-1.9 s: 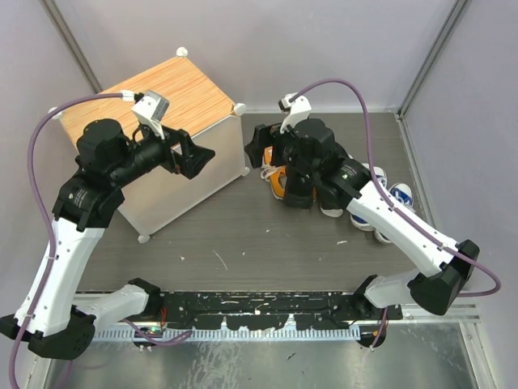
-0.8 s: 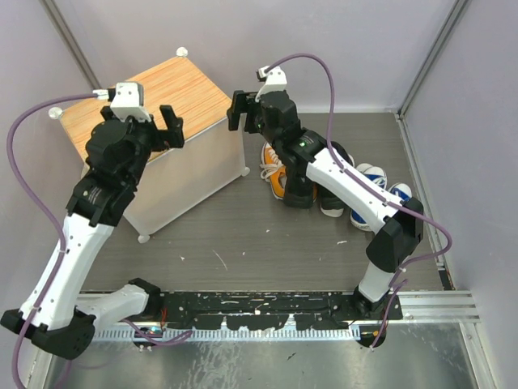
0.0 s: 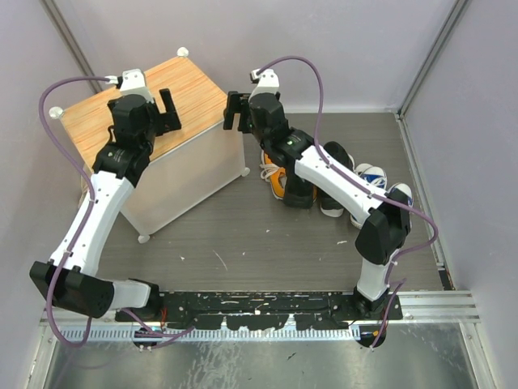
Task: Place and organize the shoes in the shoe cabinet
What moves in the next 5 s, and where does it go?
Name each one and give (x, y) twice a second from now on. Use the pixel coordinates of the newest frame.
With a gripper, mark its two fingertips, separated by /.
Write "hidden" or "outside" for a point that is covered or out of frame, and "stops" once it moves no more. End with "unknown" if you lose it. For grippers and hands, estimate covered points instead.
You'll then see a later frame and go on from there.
white cabinet door: (180, 177) (191, 201) (185, 239) (171, 270) (165, 280) (164, 284) stops
black shoe: (301, 173) (301, 173) (301, 173) (301, 173) (301, 173) (301, 173) (301, 173) (301, 174) (302, 175) (299, 187) (252, 236)
black shoe: (334, 176) (334, 176) (334, 176) (334, 176) (334, 176) (334, 176) (334, 176) (334, 177) (335, 179) (332, 190) (276, 220)
robot's left gripper: (138, 117)/(171, 110) (143, 123)/(175, 115) (148, 133)/(180, 129) (162, 160)/(189, 165) (165, 194)/(191, 198) (158, 212)/(184, 219) (155, 213)/(183, 221) (154, 212)/(181, 220) (153, 213)/(180, 221) (153, 210)/(180, 218) (154, 204)/(182, 211)
robot's right gripper: (226, 113)/(253, 112) (235, 137)/(262, 130) (255, 202)/(272, 183) (232, 279)/(244, 259) (203, 319)/(209, 292) (265, 193)/(293, 186) (300, 156)/(323, 156) (305, 177)/(327, 178) (311, 179)/(320, 181) (313, 191)/(315, 191) (268, 241)/(269, 240)

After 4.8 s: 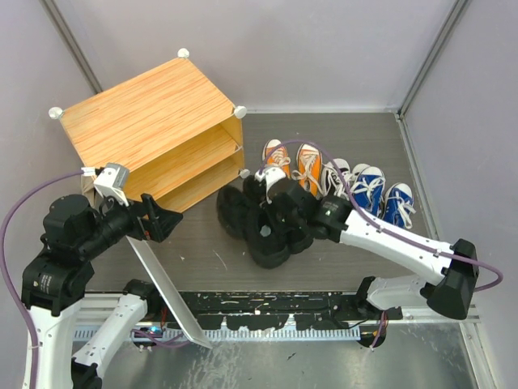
black shoe: (252, 228) (252, 253) (252, 255) (253, 255) (238, 237) (216, 210) (199, 185) (190, 165) (186, 159) stops
black shoe: (278, 214) (274, 232) (274, 232) (274, 233) (258, 214) (237, 186) (221, 166) (213, 150) (210, 143) stops
robot's right gripper: (269, 221)/(271, 220) (262, 249)/(275, 240) (266, 266)/(282, 255) (269, 256)/(273, 254) (261, 238)/(263, 236) (239, 200)/(241, 198) (215, 173)/(217, 172) (207, 158)/(209, 156) (196, 152)/(202, 149) (181, 148)/(200, 136) (181, 139)/(202, 125)

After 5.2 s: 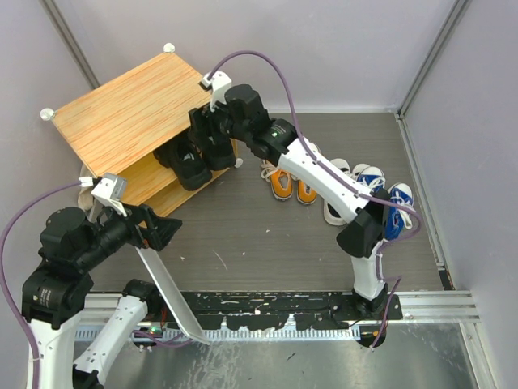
black shoe: (210, 140) (210, 140) (210, 140) (210, 140) (210, 140) (209, 137) (207, 132) (204, 129) stops
robot's right gripper: (189, 136)/(212, 122) (214, 162)/(238, 147) (213, 155)/(233, 143) (212, 146)/(226, 137) (218, 145)/(219, 144) (215, 133)/(217, 132) (212, 127)/(213, 126) (208, 125)/(210, 124) (205, 121)/(212, 115) (206, 134)/(224, 118) (201, 160)/(219, 141)

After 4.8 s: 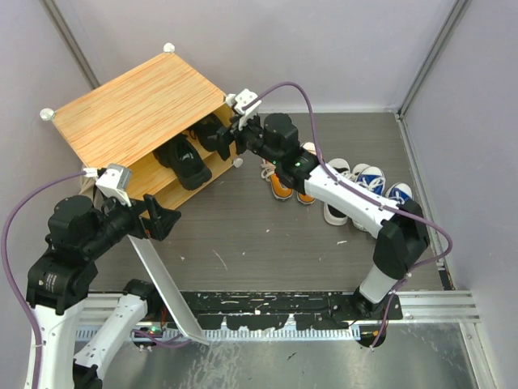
black shoe: (182, 159) (181, 159) (179, 157) (176, 150) (175, 144) (174, 142) (175, 143) (175, 143) (175, 143) (175, 143) (179, 144)
robot's right gripper: (208, 140)/(227, 121) (185, 177)/(203, 157) (185, 164)/(192, 158) (188, 155)/(190, 153) (179, 146)/(182, 143) (178, 144)/(183, 138) (185, 148)/(200, 133) (221, 133)/(248, 120) (229, 138)/(249, 126) (227, 128)/(233, 124) (233, 130)/(234, 129)

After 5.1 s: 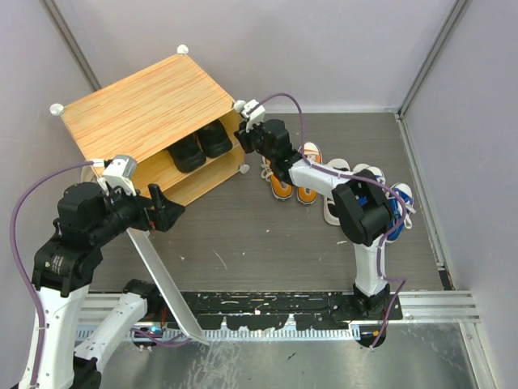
orange sneaker: (277, 169) (277, 169) (277, 169) (277, 168) (276, 167) (274, 163) (274, 165) (274, 165) (279, 171) (284, 176) (286, 178)
robot's right gripper: (236, 133)/(236, 132) (238, 146)/(247, 140) (261, 157)/(278, 152) (289, 194)/(309, 193) (283, 189)/(303, 189) (278, 180)/(299, 182) (277, 179)/(297, 182) (275, 174)/(287, 175) (295, 188)/(296, 188) (285, 179)/(306, 182) (285, 190)/(306, 190)

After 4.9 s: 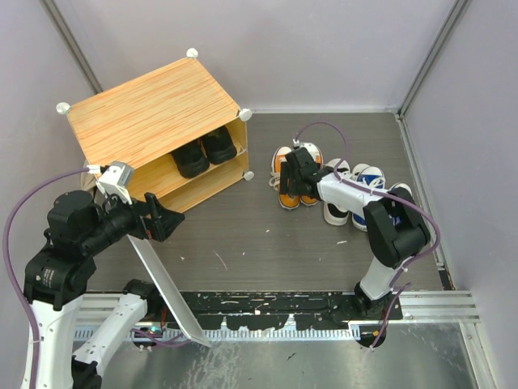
orange sneaker: (286, 178) (285, 181) (281, 199) (273, 221) (237, 243) (211, 240) (205, 239) (208, 240) (198, 237) (171, 216) (153, 192)
orange sneaker: (309, 173) (309, 175) (305, 192) (296, 211) (253, 224) (223, 218) (216, 216) (219, 216) (206, 211) (181, 194) (164, 175)
robot's left gripper: (156, 207)/(183, 214) (157, 206)/(183, 214) (157, 205)/(184, 211) (157, 200)/(184, 204) (156, 202)/(183, 205) (154, 204)/(181, 207) (152, 204)/(179, 208) (153, 203)/(179, 206) (152, 202)/(178, 205) (147, 198)/(174, 204) (150, 203)/(176, 208)
robot's right gripper: (285, 189)/(306, 190) (290, 186)/(308, 188) (297, 189)/(299, 189) (289, 228)/(290, 228) (255, 243)/(256, 242) (223, 233)/(225, 231) (219, 233)/(220, 232) (235, 244)/(237, 243) (216, 233)/(217, 231) (187, 215)/(188, 213) (169, 191)/(170, 189)

